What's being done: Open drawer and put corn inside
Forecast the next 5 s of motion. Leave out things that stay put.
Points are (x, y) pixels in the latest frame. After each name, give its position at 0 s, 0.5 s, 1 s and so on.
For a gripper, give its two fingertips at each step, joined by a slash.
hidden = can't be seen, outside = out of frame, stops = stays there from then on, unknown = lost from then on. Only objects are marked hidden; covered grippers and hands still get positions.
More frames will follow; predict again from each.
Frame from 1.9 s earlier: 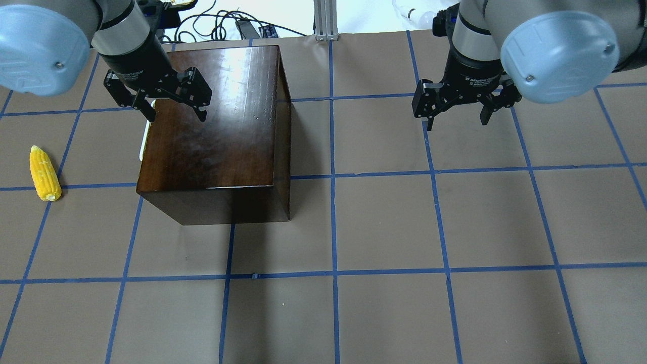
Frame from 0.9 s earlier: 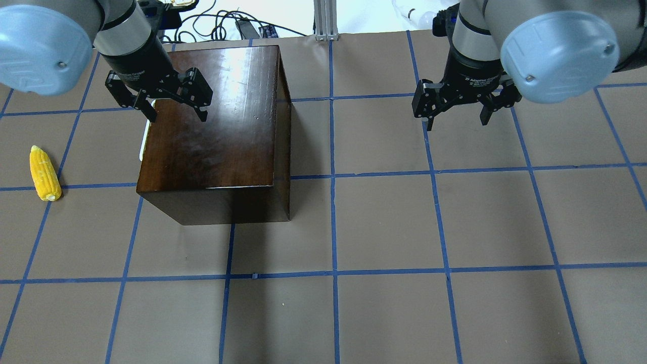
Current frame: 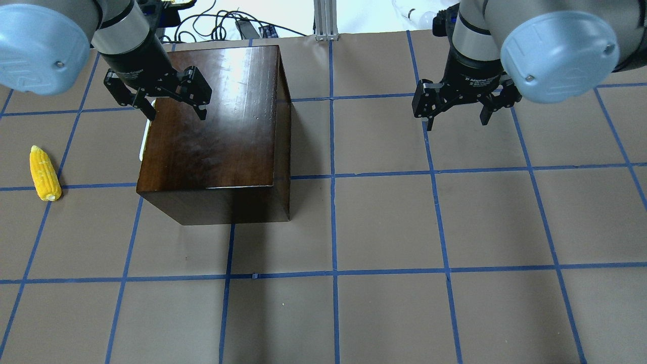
robot's left gripper: (156, 117)/(203, 116) (150, 115)/(197, 113) (117, 109)/(162, 100) (82, 110)/(122, 102) (72, 116)/(105, 110) (90, 121)/(117, 115) (110, 133)/(134, 127) (125, 136)/(147, 128) (132, 137)/(153, 128) (136, 141)/(156, 132) (139, 143)/(159, 133)

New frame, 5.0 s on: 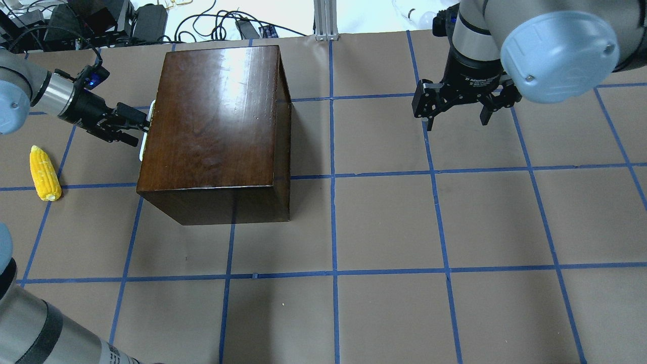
wooden drawer with white handle: (198, 132) (197, 132) (194, 132) (192, 132) (187, 132) (179, 133) (170, 134) (162, 135) (151, 136) (143, 137) (135, 138)
dark wooden cabinet: (215, 134) (215, 134) (215, 134) (215, 134) (215, 134) (214, 134) (213, 133) (210, 134) (205, 134) (202, 135) (199, 135)
robot's left gripper: (139, 143)/(159, 133) (139, 142)/(158, 132) (134, 138)/(154, 129) (131, 135)/(152, 127) (125, 135)/(146, 128) (116, 137)/(138, 131) (106, 139)/(129, 132) (97, 139)/(121, 134) (87, 139)/(111, 135) (76, 136)/(101, 133) (69, 134)/(94, 132)

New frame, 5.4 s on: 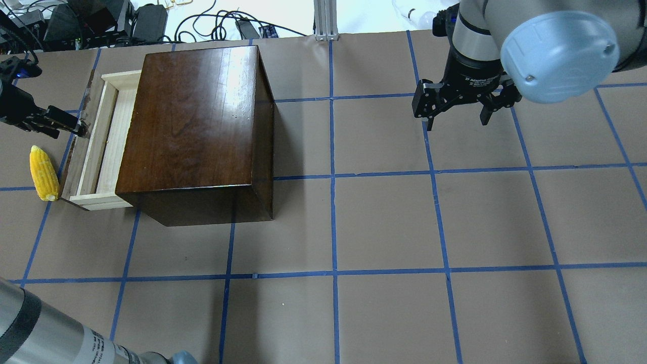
yellow corn cob: (45, 174) (45, 174) (45, 174) (45, 174) (45, 174) (45, 174) (45, 174) (42, 172) (26, 148) (4, 105) (32, 87)
robot's left gripper: (59, 135)/(85, 134) (46, 136)/(73, 136) (24, 130)/(54, 130) (1, 140)/(36, 130) (16, 161)/(49, 146) (20, 180)/(54, 164) (30, 185)/(62, 168) (39, 179)/(54, 171) (15, 158)/(32, 152) outside (28, 97)/(42, 94)

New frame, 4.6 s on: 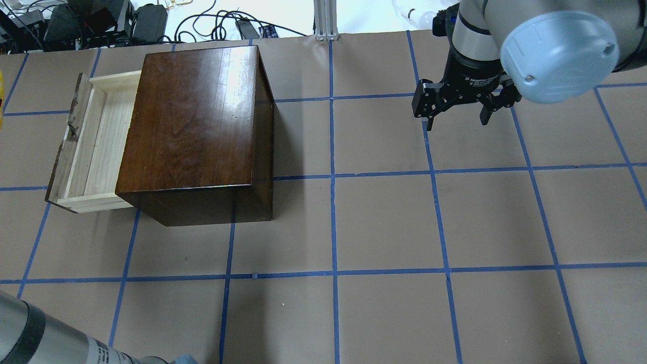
yellow corn cob: (0, 96) (41, 90) (84, 108) (101, 118) (111, 123) (110, 125) (106, 127) stops
robot's left gripper: outside (43, 98)/(56, 96) (82, 116)/(94, 114) (100, 125)/(110, 123) (111, 132)/(120, 130) (104, 133)/(127, 129) (91, 127)/(125, 121) (81, 111)/(119, 106) (122, 82)/(164, 84) (170, 84)/(216, 86) (174, 111)/(222, 113)

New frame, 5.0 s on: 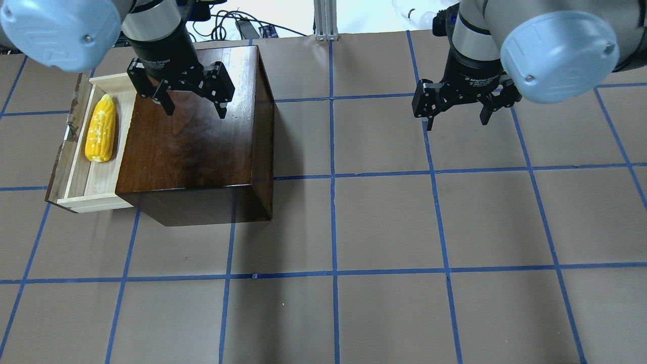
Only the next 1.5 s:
robot's left gripper: (174, 111)/(222, 114) (167, 129)/(215, 130) (167, 135)/(215, 134) (165, 135)/(214, 135)

